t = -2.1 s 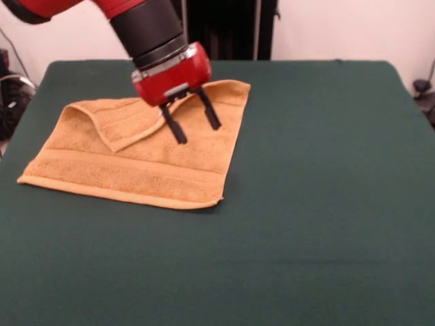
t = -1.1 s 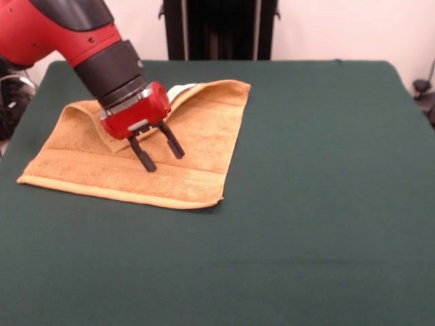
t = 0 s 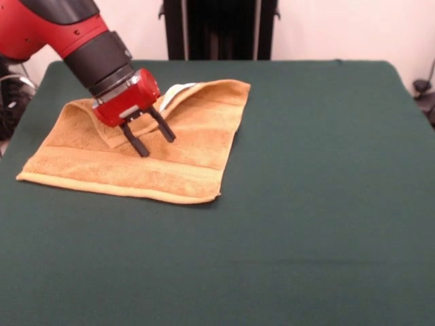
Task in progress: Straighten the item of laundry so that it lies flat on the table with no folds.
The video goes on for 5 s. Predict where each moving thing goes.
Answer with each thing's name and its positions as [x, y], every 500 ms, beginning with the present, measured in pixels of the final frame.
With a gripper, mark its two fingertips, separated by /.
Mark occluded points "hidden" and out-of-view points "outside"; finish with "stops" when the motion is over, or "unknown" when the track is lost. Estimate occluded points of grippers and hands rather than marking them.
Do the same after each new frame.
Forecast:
orange towel: [142, 141] [139, 136] [138, 133] [147, 142] [168, 169] [184, 191] [190, 200] stops
gripper: [172, 142]/[153, 153] [163, 130]/[144, 141] [161, 125]/[142, 137] [178, 141]/[158, 154] [209, 166]/[188, 180] [239, 192]/[217, 208] [248, 197]/[225, 213] [249, 139]/[226, 157] [224, 112]/[201, 131] [216, 142]/[197, 159] [228, 159]/[210, 177]

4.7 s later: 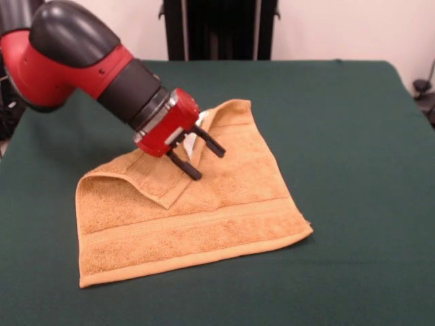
gripper: [225, 157]/[206, 174] [228, 157]/[210, 175] [209, 137]/[189, 156] [217, 121]/[197, 141] [249, 121]/[228, 141] [259, 118]/[239, 138] [263, 123]/[244, 142] [253, 126]/[234, 144] [239, 125]/[221, 142] [231, 116]/[212, 134] [231, 114]/[213, 132]

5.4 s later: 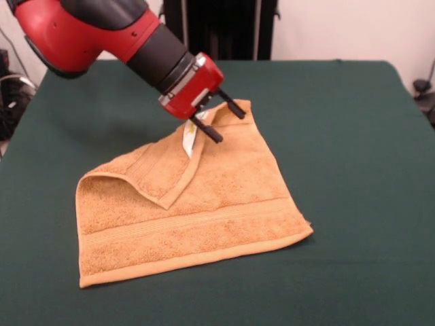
orange towel: [190, 200] [190, 200] [190, 200] [190, 200] [190, 199] [189, 199] [189, 198] [186, 198] [179, 196] [172, 194] [171, 193]
gripper: [247, 118]/[229, 136] [277, 124]/[260, 143] [288, 122]/[272, 141] [281, 122]/[265, 140] [267, 114]/[253, 132] [256, 110]/[242, 129] [248, 105]/[236, 125] [226, 101]/[214, 120] [196, 98]/[184, 117] [179, 98]/[166, 117] [150, 71]/[136, 89]

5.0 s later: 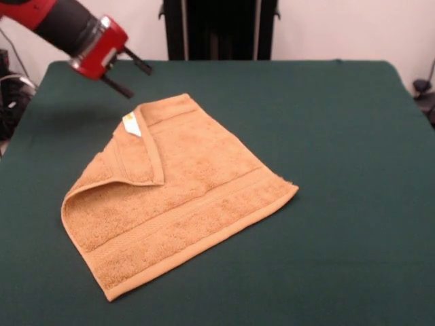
gripper: [152, 73]/[138, 91] outside/[82, 2] outside/[87, 15] [200, 72]/[180, 94] [247, 90]/[230, 113] [245, 113]/[229, 137] [203, 88]/[191, 114] [144, 97]/[130, 123] [146, 130]/[132, 155] [164, 157]/[149, 181] [172, 158]/[157, 182]

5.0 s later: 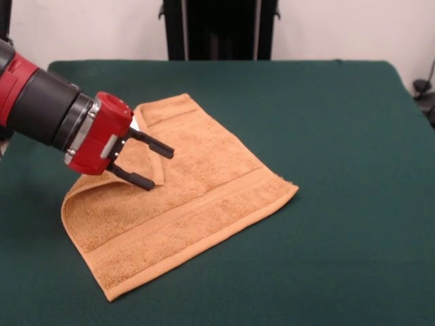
gripper: [171, 158]/[156, 183] [164, 156]/[149, 181] [166, 172]/[153, 196] [176, 170]/[164, 194] [137, 145]/[125, 170] [80, 113]/[68, 137] [88, 118]/[77, 142] [117, 135]/[106, 158] [134, 141]/[123, 164] [145, 140]/[135, 163] [155, 134]/[142, 159]

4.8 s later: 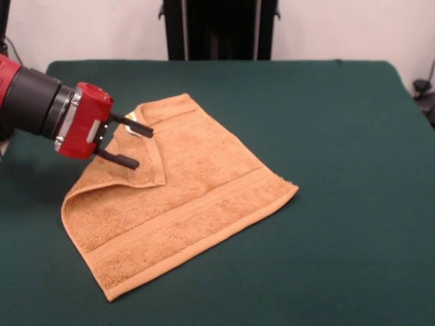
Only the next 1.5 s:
gripper: [152, 137]/[141, 161] [162, 127]/[148, 154] [170, 126]/[156, 154] [163, 132]/[150, 159]

